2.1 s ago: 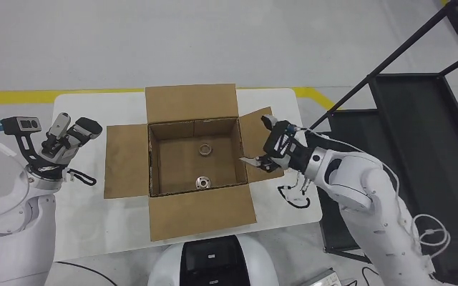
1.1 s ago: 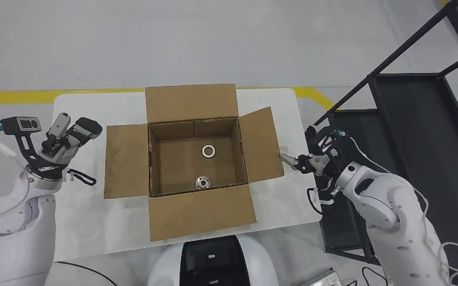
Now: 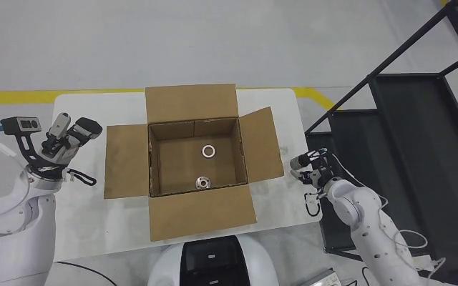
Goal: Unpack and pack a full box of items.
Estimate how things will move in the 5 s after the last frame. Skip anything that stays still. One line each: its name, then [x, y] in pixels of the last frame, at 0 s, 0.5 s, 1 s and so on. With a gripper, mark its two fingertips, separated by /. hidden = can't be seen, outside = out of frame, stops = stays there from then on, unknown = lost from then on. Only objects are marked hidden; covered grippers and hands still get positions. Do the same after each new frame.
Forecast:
dark metal cylinder: [294, 164] [294, 164] [294, 164] [295, 161] [296, 148] [286, 129] [246, 125] [216, 140] [199, 147] [193, 151] [192, 153]
robot's right gripper: [289, 173]/[321, 158] [286, 161]/[317, 153] [283, 162]/[311, 157] [290, 160]/[303, 157] [296, 145]/[311, 139] [284, 131]/[300, 119] [242, 134]/[255, 117] [214, 144]/[224, 128] [196, 155]/[202, 139] [187, 162]/[190, 146] [187, 165]/[189, 150]

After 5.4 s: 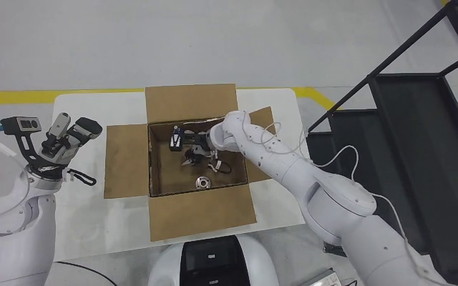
robot's left gripper: [96, 119]/[63, 117] [96, 119]/[63, 117] [96, 119]/[63, 117] [96, 119]/[63, 117] [96, 119]/[63, 117] [97, 119]/[64, 117] [95, 140]/[84, 136] [102, 154]/[81, 144] [95, 152]/[89, 144] [120, 150]/[112, 141] [147, 158]/[123, 155]
robot's right gripper: [184, 169]/[187, 135] [183, 159]/[182, 115] [188, 160]/[189, 112] [188, 160]/[189, 112] [188, 160]/[189, 112] [188, 160]/[190, 112] [219, 144]/[227, 114] [247, 149]/[249, 126] [269, 131]/[268, 119] [269, 139]/[275, 138] [232, 153]/[235, 145]

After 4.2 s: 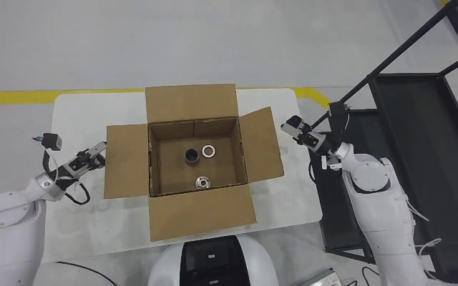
robot's left gripper: [106, 154]/[104, 144] [129, 153]/[108, 146] [161, 157]/[147, 146] [170, 157]/[170, 146] [156, 139]/[130, 131] [135, 133]/[97, 128] [128, 127]/[91, 121] [124, 126]/[89, 120] [149, 157]/[131, 160] [156, 162]/[152, 161] [154, 164]/[156, 165]
robot's right gripper: [282, 127]/[288, 121] [255, 146]/[254, 142] [222, 151]/[230, 143] [214, 155]/[227, 146] [240, 157]/[245, 148] [255, 184]/[263, 183] [242, 208]/[247, 207] [243, 179]/[235, 181] [229, 155]/[230, 156] [239, 105]/[241, 109] [235, 93]/[246, 102]

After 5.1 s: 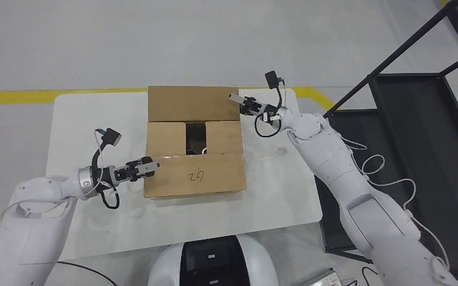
robot's left gripper: [154, 165]/[157, 166] [157, 165]/[163, 167] [156, 154]/[157, 157] [152, 151]/[152, 143] [153, 152]/[156, 144] stops
robot's right gripper: [230, 95]/[241, 105] [233, 98]/[234, 98] [232, 135]/[235, 127] [235, 132]/[236, 125] [256, 117]/[257, 118] [262, 147]/[277, 140] [264, 154]/[287, 143] [264, 156]/[288, 146] [266, 155]/[285, 147] [276, 147]/[276, 147] [273, 146]/[273, 146]

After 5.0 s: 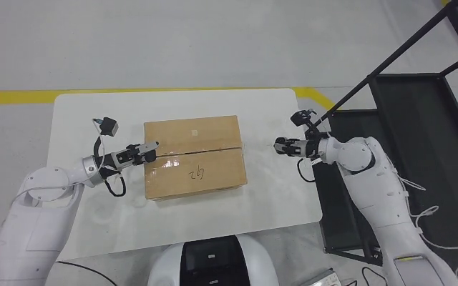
clear tape strip: [262, 148] [240, 148] [217, 148] [195, 148] [193, 151] [191, 154] stops
robot's left gripper: [153, 152]/[156, 144] [154, 152]/[158, 144] [153, 152]/[156, 143] [149, 153]/[153, 142] [147, 153]/[150, 143] [142, 153]/[144, 143] [139, 156]/[139, 146] [133, 159]/[131, 149] [131, 160]/[127, 151] [92, 149]/[75, 137] [85, 149]/[66, 136]
robot's right gripper: [273, 146]/[273, 146] [261, 138]/[261, 138] [217, 136]/[217, 136] [192, 137]/[192, 137] [184, 142]/[184, 142] [180, 144]/[180, 144] [173, 149]/[173, 149] [159, 154]/[164, 153] [152, 173]/[163, 163] [159, 198]/[166, 182] [163, 198]/[169, 182]

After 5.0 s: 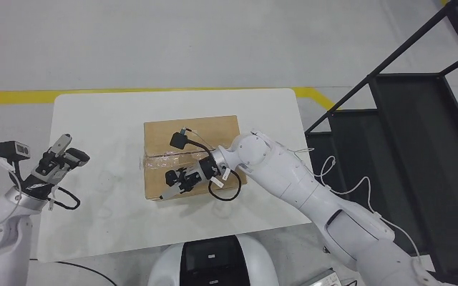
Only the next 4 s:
robot's left gripper: [85, 149]/[66, 136] [85, 149]/[66, 136] [72, 148]/[49, 134] [77, 150]/[58, 136] [118, 160]/[105, 156] [144, 161]/[133, 156] [147, 153]/[145, 141] [145, 152]/[146, 137] [111, 138]/[88, 123]
robot's right gripper: [163, 198]/[169, 182] [162, 197]/[167, 181] [177, 153]/[187, 152] [176, 147]/[189, 154] [162, 144]/[171, 151] [204, 146]/[207, 158] [201, 139]/[204, 150] [206, 131]/[205, 140] [234, 122]/[229, 126]

